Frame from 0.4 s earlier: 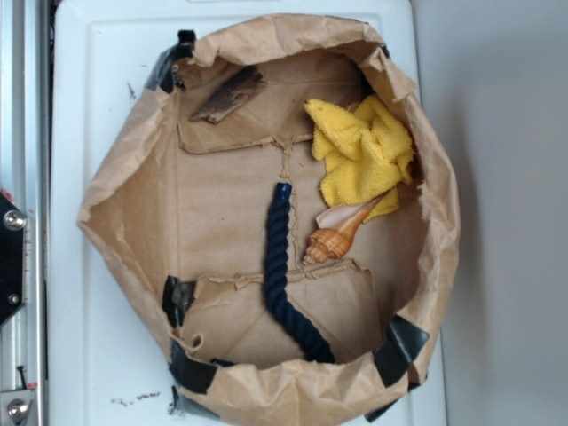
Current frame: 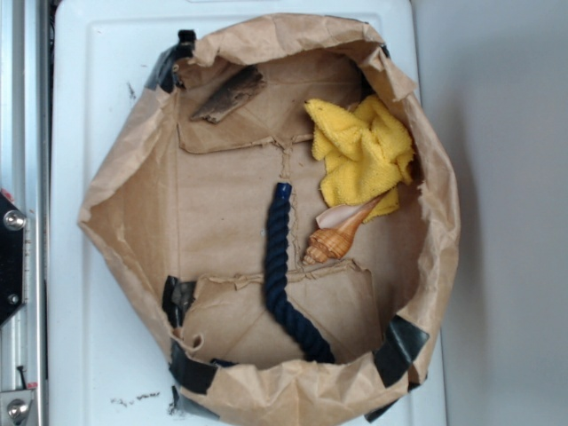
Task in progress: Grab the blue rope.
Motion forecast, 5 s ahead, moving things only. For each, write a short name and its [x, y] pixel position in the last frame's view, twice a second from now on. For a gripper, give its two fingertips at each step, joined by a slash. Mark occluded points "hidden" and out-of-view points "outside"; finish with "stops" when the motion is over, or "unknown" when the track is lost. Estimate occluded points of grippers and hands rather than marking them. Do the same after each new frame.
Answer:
black robot gripper: outside outside [220, 209]/[288, 191] [241, 219]/[302, 198] [251, 225]/[309, 203] [258, 232]/[316, 211] [276, 222]/[335, 205] [287, 220]/[346, 206] [256, 266]/[318, 247] [258, 290]/[310, 271] [268, 284]/[298, 273]

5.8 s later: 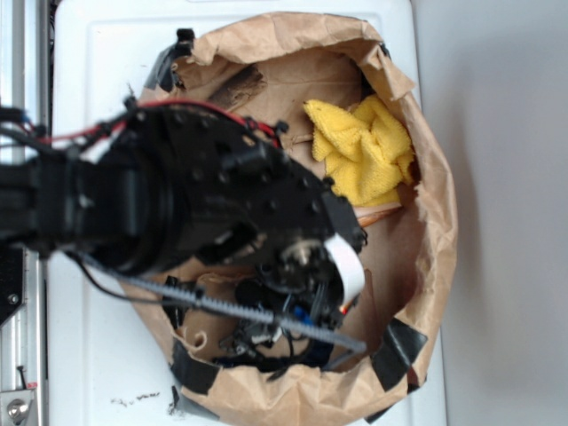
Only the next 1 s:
dark blue rope: [289, 309] [294, 270] [286, 213]
orange spiral seashell: [350, 225] [327, 225] [319, 219]
black robot gripper: [275, 280]/[296, 272] [271, 232]/[293, 223] [255, 173]/[279, 163]

